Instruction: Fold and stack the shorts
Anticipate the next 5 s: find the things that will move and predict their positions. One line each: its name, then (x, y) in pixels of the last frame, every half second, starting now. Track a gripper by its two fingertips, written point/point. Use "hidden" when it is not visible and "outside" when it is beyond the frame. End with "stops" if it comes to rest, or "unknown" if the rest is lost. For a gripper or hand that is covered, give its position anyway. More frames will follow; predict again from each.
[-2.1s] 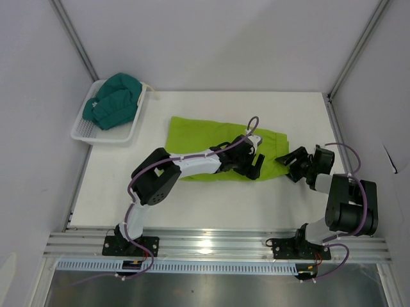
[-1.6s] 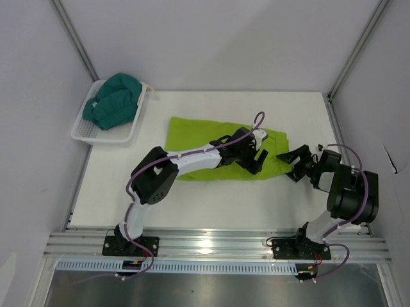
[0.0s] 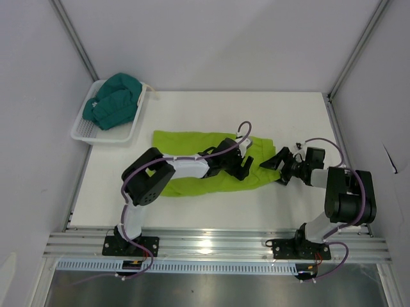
lime green shorts: (212, 164) (213, 167) (216, 171) (213, 175) (202, 183) (201, 184) (201, 184) (201, 184) (201, 184) (199, 186) (197, 189)
robot's left gripper: (235, 165)/(248, 175) (237, 167)/(251, 177) (245, 168)/(258, 179) (240, 171)/(254, 183) (223, 175)/(238, 188) (228, 178)/(241, 194) (239, 186)/(249, 205) (244, 188)/(251, 201) (248, 193)/(248, 193) (245, 201)/(245, 201) (244, 201)/(244, 201)
robot's right gripper: (260, 165)/(267, 175) (265, 161)/(270, 173) (269, 159)/(274, 170) (271, 162)/(277, 171) (264, 164)/(271, 176) (259, 168)/(266, 180) (259, 175)/(262, 181) (259, 176)/(262, 181) (257, 173)/(261, 183) (255, 170)/(260, 183) (250, 175)/(254, 182)

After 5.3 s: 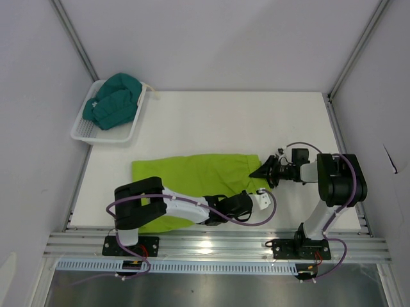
lime green shorts: (196, 191) (202, 183) (216, 165) (219, 163) (215, 164) (214, 164) (213, 164) (214, 164) (218, 164) (222, 164) (224, 164)
robot's left gripper: (245, 201)/(245, 201) (244, 199)/(245, 202) (213, 162)/(226, 171) (191, 157)/(200, 158) (213, 146)/(213, 146) (218, 143)/(218, 143) (225, 149)/(225, 149) (215, 138)/(217, 138) (183, 160)/(185, 159) (159, 161)/(171, 155) (163, 166)/(172, 162)
robot's right gripper: (250, 176)/(253, 181) (253, 177)/(254, 179) (268, 157)/(269, 158) (270, 149)/(271, 150) (266, 150)/(267, 151) (263, 148)/(264, 149) (255, 140)/(257, 141) (260, 142)/(261, 143) (264, 143)/(266, 144) (271, 144)/(272, 144) (270, 140)/(271, 141)

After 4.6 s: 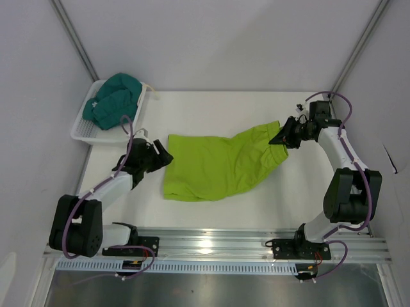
lime green shorts: (223, 164) (224, 163) (226, 163) (223, 166) (215, 173) stops
robot's left gripper: (160, 163)/(172, 157) (166, 166)/(173, 162) (182, 166)/(185, 164) (194, 170)/(196, 169) (192, 172)/(192, 172) (187, 175)/(187, 175) (184, 178)/(184, 178) (184, 178)/(184, 178) (179, 179)/(186, 176) (172, 173)/(186, 168) (188, 180)/(199, 178)
robot's right gripper: (271, 144)/(272, 144) (270, 137)/(271, 138) (269, 135)/(271, 136) (246, 134)/(248, 134) (214, 155)/(216, 154) (203, 167)/(205, 167) (203, 172)/(205, 172) (192, 174)/(205, 174) (189, 156)/(192, 157) (192, 157)/(192, 157) (189, 162)/(190, 162)

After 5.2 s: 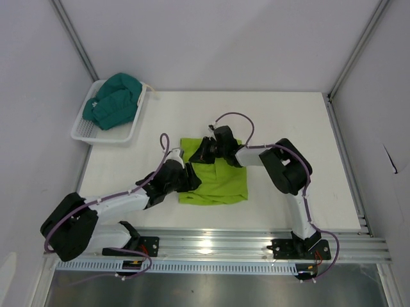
lime green shorts: (213, 171) (228, 169) (229, 178) (229, 180) (229, 180) (230, 180) (234, 178) (242, 173) (270, 161) (293, 163) (293, 163)
robot's left gripper: (190, 182)/(200, 181) (199, 168)/(206, 167) (204, 147)/(215, 148) (191, 146)/(207, 146) (183, 182)/(201, 180) (192, 183)/(209, 180) (199, 180)/(210, 179) (217, 173)/(218, 172) (246, 158)/(257, 157) (250, 162)/(268, 162) (217, 169)/(237, 170)
robot's right gripper: (191, 160)/(191, 160) (216, 150)/(216, 151) (219, 153)/(230, 157) (239, 137)/(251, 141) (244, 160)/(263, 162) (249, 175)/(269, 176) (252, 174)/(259, 174) (264, 170)/(264, 170) (292, 158)/(293, 158) (300, 142)/(314, 153) (279, 141)/(292, 151)

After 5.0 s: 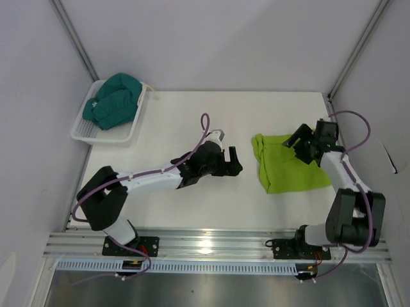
lime green shorts: (293, 163) (293, 163) (293, 163) (309, 182) (317, 188) stops
teal drawstring shorts: (114, 102) (114, 102) (114, 102) (114, 102) (114, 102) (114, 102) (114, 102) (114, 102) (115, 101) (115, 100) (142, 83)
robot's left gripper: (222, 167)/(241, 168) (196, 173)/(216, 175) (192, 175)/(212, 177) (192, 181)/(211, 183) (188, 181)/(207, 183) (163, 164)/(183, 160) (125, 130)/(138, 113) (122, 133)/(123, 113) (114, 110)/(114, 91) (119, 106)/(119, 106) (129, 70)/(129, 70)
robot's right gripper: (283, 144)/(295, 154) (256, 131)/(272, 132) (260, 135)/(277, 134) (277, 159)/(295, 157) (284, 165)/(304, 163) (265, 136)/(287, 138) (246, 158)/(265, 159) (241, 154)/(261, 153) stops

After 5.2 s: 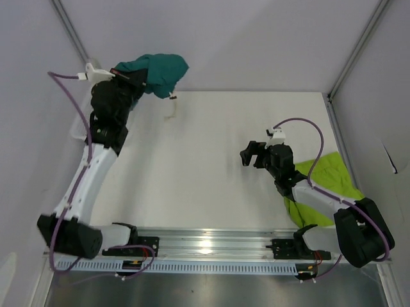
teal drawstring shorts: (151, 77) (174, 147) (182, 159) (188, 168) (188, 168) (192, 167) (199, 166) (199, 166) (199, 165) (194, 162) (197, 167)
robot's left gripper: (143, 69)/(143, 69) (143, 106)/(143, 106) (182, 153)/(186, 151) (168, 144)/(191, 138) (129, 157)/(148, 146) (122, 163)/(144, 153) (118, 164)/(141, 156) stops
robot's right gripper: (241, 152)/(260, 152) (244, 149)/(263, 149) (245, 149)/(265, 149) (219, 168)/(233, 158) (180, 187)/(192, 168) (187, 186)/(201, 169) (207, 171)/(207, 171) (210, 164)/(228, 156) (221, 176)/(239, 174) (220, 170)/(220, 170) (223, 162)/(223, 162)

